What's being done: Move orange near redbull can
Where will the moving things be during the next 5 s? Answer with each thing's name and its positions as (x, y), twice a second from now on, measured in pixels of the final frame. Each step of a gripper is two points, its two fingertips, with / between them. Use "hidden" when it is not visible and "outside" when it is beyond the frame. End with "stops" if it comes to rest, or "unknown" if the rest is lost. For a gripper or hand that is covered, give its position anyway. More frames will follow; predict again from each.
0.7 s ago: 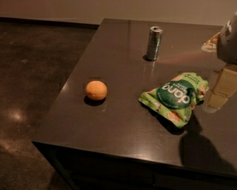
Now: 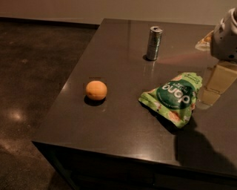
orange: (96, 91) (96, 91) (96, 91) (96, 91) (96, 91) (96, 91) (96, 91) (96, 91) (96, 91) (99, 89) (106, 82)
robot gripper: (202, 106)/(197, 47) (176, 102)/(177, 47) (150, 97)/(157, 48) (128, 93)/(140, 49) (116, 96)/(128, 52) (108, 102)/(119, 57) (101, 107)/(112, 63) (98, 110)/(108, 68) (96, 108)/(105, 72) (96, 103)/(104, 75) (103, 95)/(110, 72)

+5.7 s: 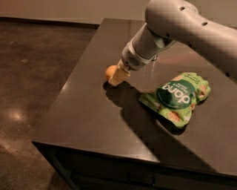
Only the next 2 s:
orange: (115, 74) (129, 68) (138, 64) (143, 62) (147, 60)
robot gripper: (112, 84)/(117, 68) (125, 77)/(130, 62) (134, 72)/(139, 58) (139, 70)/(143, 56) (143, 68)/(147, 55)

